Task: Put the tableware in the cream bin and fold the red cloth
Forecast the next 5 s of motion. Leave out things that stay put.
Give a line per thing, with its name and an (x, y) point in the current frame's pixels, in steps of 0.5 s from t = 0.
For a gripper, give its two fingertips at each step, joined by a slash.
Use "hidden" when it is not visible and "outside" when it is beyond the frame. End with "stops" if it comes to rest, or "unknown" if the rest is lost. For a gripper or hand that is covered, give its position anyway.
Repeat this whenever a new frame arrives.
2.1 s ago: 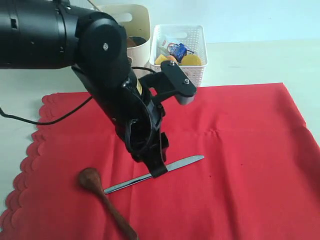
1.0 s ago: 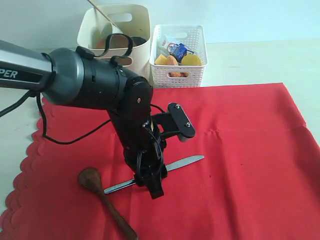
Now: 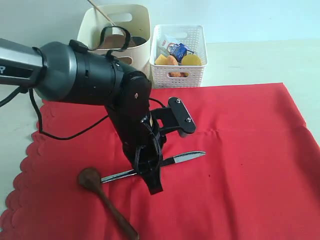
silver table knife: (154, 166) (155, 159) (154, 163) (153, 171) (151, 172) (152, 171) (157, 151) (173, 82) hidden (110, 24) (115, 34)
dark wooden spoon: (106, 202) (113, 201) (109, 203) (102, 205) stops
left gripper: (149, 170)/(147, 166) (149, 164)/(147, 159) (149, 170)/(145, 160) (150, 179)/(143, 163) (146, 181)/(141, 164) (146, 182)/(142, 168) (145, 158)/(144, 154) (149, 100)/(147, 95) (111, 26)/(109, 22) (108, 23)/(106, 21) (118, 41)/(111, 36)

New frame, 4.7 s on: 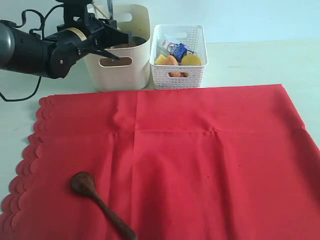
silver table knife: (110, 24) (118, 41) (125, 46) (131, 50) stops
left gripper: (112, 33)/(109, 31) (122, 46)/(113, 39) (111, 45)/(103, 31) (100, 58)/(93, 40) (87, 123)/(80, 113) (87, 154)/(86, 141) (89, 177)/(97, 157) (91, 200)/(108, 173) (96, 212)/(114, 184) (99, 215)/(116, 189) (99, 214)/(116, 190)

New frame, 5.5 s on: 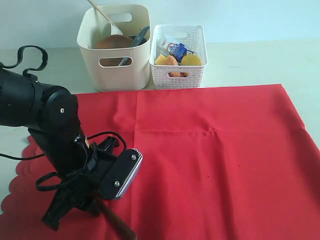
dark wooden spoon: (102, 205) (101, 201) (105, 176) (112, 102) (82, 23) (83, 3) (102, 21) (111, 42) (113, 48) (114, 51) (114, 51)
left gripper: (98, 215)/(115, 191) (100, 205)/(104, 199) (103, 181)/(106, 174) (109, 108)/(108, 100) outside (99, 4)/(93, 0) (106, 24)/(101, 22) (114, 36)/(106, 33) (113, 35)/(109, 28) (111, 32)/(111, 21) (82, 61)/(86, 50)

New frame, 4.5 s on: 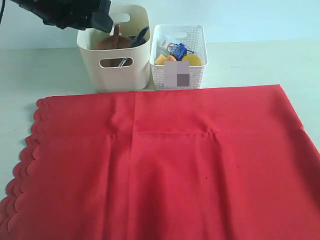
left gripper: (111, 32)/(111, 21) (82, 61)/(86, 50) (51, 114)/(55, 102) (28, 154)/(33, 142) (30, 163)/(21, 158) (40, 158)/(14, 163) (39, 155)/(14, 161) (49, 155)/(28, 160) (63, 153)/(46, 157) (64, 155)/(51, 159) (58, 163)/(55, 164)

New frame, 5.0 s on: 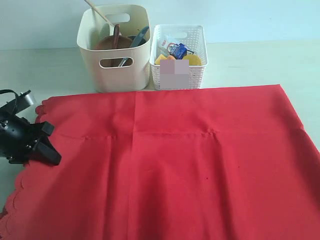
red scalloped cloth: (166, 170) (165, 169) (141, 169) (136, 169) (139, 168) (143, 167) (149, 165) (170, 163) (202, 166) (211, 167) (211, 167)
left gripper: (58, 163)/(55, 164) (56, 155)/(54, 158) (25, 152)/(23, 155) (29, 144)/(26, 148) (44, 131)/(42, 135) (56, 118)/(53, 122) (65, 110)/(63, 115) (110, 99)/(107, 104) (178, 96)/(176, 101) (210, 108)/(192, 112) (176, 114)/(150, 115)
right gripper: outside outside outside outside outside (271, 129)/(269, 124) (255, 147)/(253, 143) (253, 145)/(251, 140) (253, 145)/(251, 140) (254, 144)/(252, 140) (258, 112)/(257, 107)

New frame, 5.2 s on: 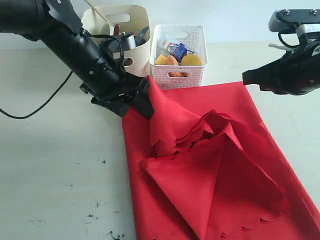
red scalloped cloth: (211, 166) (211, 167) (211, 166) (211, 163) (210, 163) (211, 163) (212, 163) (221, 162) (241, 159) (261, 156) (270, 154)
left gripper: (151, 116)/(125, 116) (175, 124)/(147, 127) (192, 123)/(167, 129) (200, 108)/(181, 116) (174, 120)/(164, 126) (125, 111)/(120, 117) (69, 82)/(65, 90) (36, 62)/(32, 71) (35, 56)/(31, 66) (34, 51)/(30, 61) (34, 47)/(30, 58)
right gripper: (262, 91)/(260, 86) (261, 82)/(260, 78) (257, 78)/(256, 74) (247, 81)/(246, 77) (233, 110)/(232, 106) (227, 127)/(225, 123) (227, 130)/(225, 127) (237, 133)/(235, 130) (260, 136)/(258, 132) (284, 138)/(282, 134) (294, 135)/(291, 131)

